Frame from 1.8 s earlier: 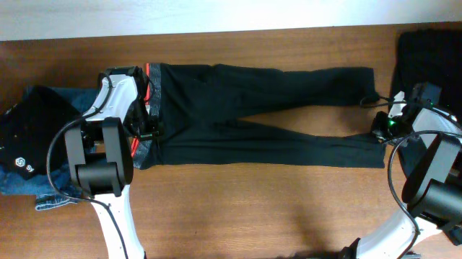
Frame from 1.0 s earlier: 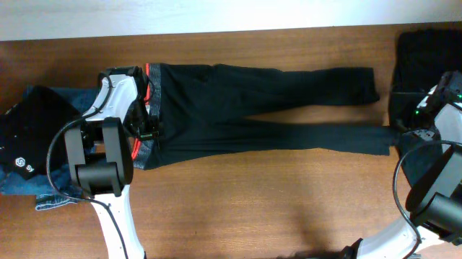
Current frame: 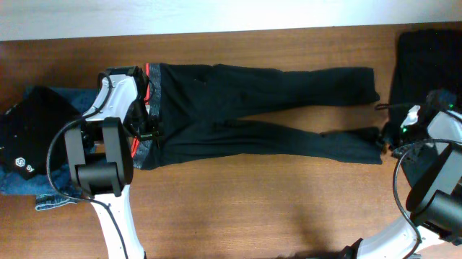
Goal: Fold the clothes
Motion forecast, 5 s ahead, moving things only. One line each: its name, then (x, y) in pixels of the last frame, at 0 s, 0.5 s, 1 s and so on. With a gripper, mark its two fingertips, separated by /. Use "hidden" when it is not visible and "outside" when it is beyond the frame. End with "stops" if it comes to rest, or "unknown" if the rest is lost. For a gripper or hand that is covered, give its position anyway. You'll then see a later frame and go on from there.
robot's left gripper: (131, 151)/(158, 147) (131, 151)/(158, 147) (131, 151)/(158, 147) (131, 151)/(158, 146) (131, 151)/(158, 146) (130, 152)/(158, 147) (130, 152)/(157, 147) (130, 152)/(157, 147) (130, 151)/(157, 147) (118, 129)/(149, 125) (107, 122)/(142, 117)
robot's right gripper: (375, 143)/(392, 154) (367, 149)/(367, 150) (382, 145)/(383, 145) (391, 157)/(391, 157) (398, 160)/(399, 160) (393, 147)/(400, 151) (383, 150)/(401, 160) (374, 154)/(393, 165) (369, 159)/(391, 171) (381, 133)/(408, 147) (377, 144)/(411, 162)

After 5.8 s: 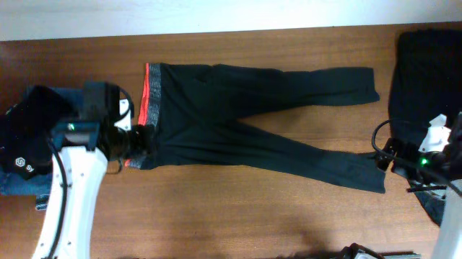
robot's left gripper: (118, 150)/(154, 142) (131, 162)/(165, 155) (119, 164)/(152, 152) (124, 175)/(151, 155) (130, 168)/(143, 156) (130, 170)/(143, 157) (138, 169)/(138, 169) (134, 179)/(134, 179) stops
robot's right gripper: (377, 157)/(415, 177) (358, 168)/(388, 190) (354, 170)/(382, 193) (354, 171)/(382, 193) (353, 171)/(382, 192) (353, 171)/(382, 193) (353, 171)/(382, 193) (354, 171)/(382, 193) (355, 173)/(383, 193) (359, 176)/(387, 197) (360, 176)/(388, 198)

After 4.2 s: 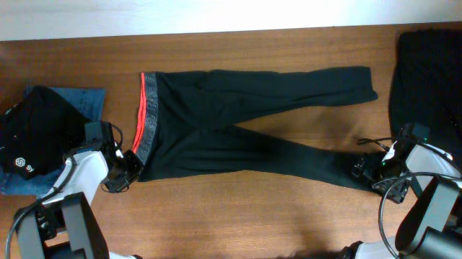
black leggings with red-trimmed waistband: (239, 124) (239, 124) (239, 124) (240, 126) (237, 129) (235, 126) (240, 127) (244, 128) (227, 120) (220, 119) (221, 120)
robot's left gripper: (132, 177)/(132, 177) (132, 177)/(132, 177) (132, 176)/(132, 176) (132, 176)/(132, 176) (128, 178)/(128, 178) (113, 158)/(113, 158) (106, 160)/(106, 160) (96, 138)/(97, 138) (103, 123)/(104, 123) (102, 114)/(103, 113) (101, 112)/(101, 112)
robot's right gripper: (355, 176)/(384, 196) (359, 176)/(388, 197) (362, 173)/(390, 195) (368, 175)/(382, 186) (373, 186)/(373, 186) (382, 170)/(382, 170) (386, 174)/(386, 174) (394, 153)/(396, 154) (376, 100)/(378, 101) (355, 87)/(358, 87) (350, 113)/(352, 113)

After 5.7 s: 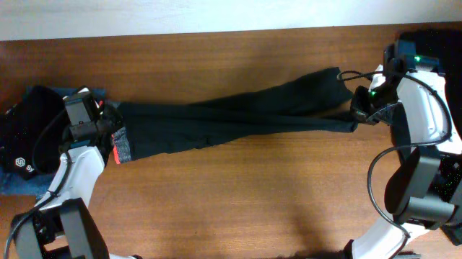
robot's left gripper: (103, 113)/(104, 113) (111, 107)/(111, 107) (112, 108)/(112, 108) (113, 111)/(113, 111) (113, 111)/(113, 111) (113, 112)/(113, 112) (112, 112)/(112, 112) (112, 112)/(112, 111) (110, 108)/(110, 108) (112, 111)/(112, 111) (113, 113)/(113, 113)
robot's right gripper: (354, 120)/(356, 121) (340, 91)/(369, 105) (341, 106)/(367, 111) (343, 108)/(362, 106) (340, 106)/(360, 104) (346, 112)/(347, 112) (356, 106)/(357, 106) (359, 99)/(359, 99) (358, 108)/(359, 109) (350, 76)/(361, 81) (330, 86)/(356, 97)

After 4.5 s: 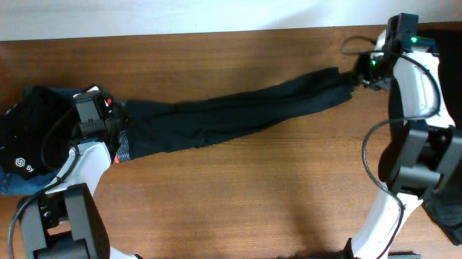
black leggings with red-trimmed waistband: (224, 117) (224, 117) (224, 117) (224, 117) (224, 117) (224, 117) (236, 122) (246, 124) (252, 126) (244, 126) (238, 127)
robot's left gripper: (112, 111)/(112, 111) (113, 113)/(113, 113) (114, 115)/(114, 115) (114, 115)/(114, 115) (115, 117)/(115, 117) (116, 123)/(116, 123) (117, 125)/(120, 123) (111, 128)/(125, 119) (111, 130)/(126, 121) stops
robot's right gripper: (350, 76)/(361, 81) (330, 86)/(356, 97) (331, 88)/(359, 94) (323, 90)/(348, 98) (328, 85)/(343, 90) (337, 90)/(337, 90) (367, 111)/(367, 111) (371, 113)/(371, 113) (382, 99)/(382, 99) (308, 99)/(309, 99) (272, 109)/(273, 109)

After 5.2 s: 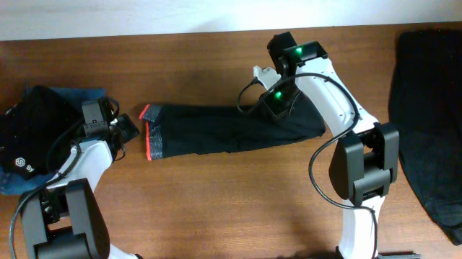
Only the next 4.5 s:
black leggings with red-trimmed waistband: (237, 127) (237, 127) (237, 127) (237, 127) (238, 127) (210, 124) (185, 121) (206, 121) (222, 121) (243, 119)
robot's left gripper: (112, 132)/(127, 123) (115, 132)/(129, 122) (132, 131)/(150, 119) (149, 131)/(164, 120) (165, 129)/(166, 129) (133, 122)/(134, 121) (112, 102)/(113, 101) (170, 99)/(171, 99) (201, 102)/(202, 102) (231, 97)/(232, 97)
robot's right gripper: (270, 115)/(274, 112) (267, 119)/(283, 110) (270, 122)/(286, 113) (270, 124)/(286, 115) (271, 124)/(286, 115) (286, 110)/(301, 106) (327, 105)/(346, 106) (337, 107)/(358, 110) (336, 110)/(357, 113) (336, 112)/(357, 115)

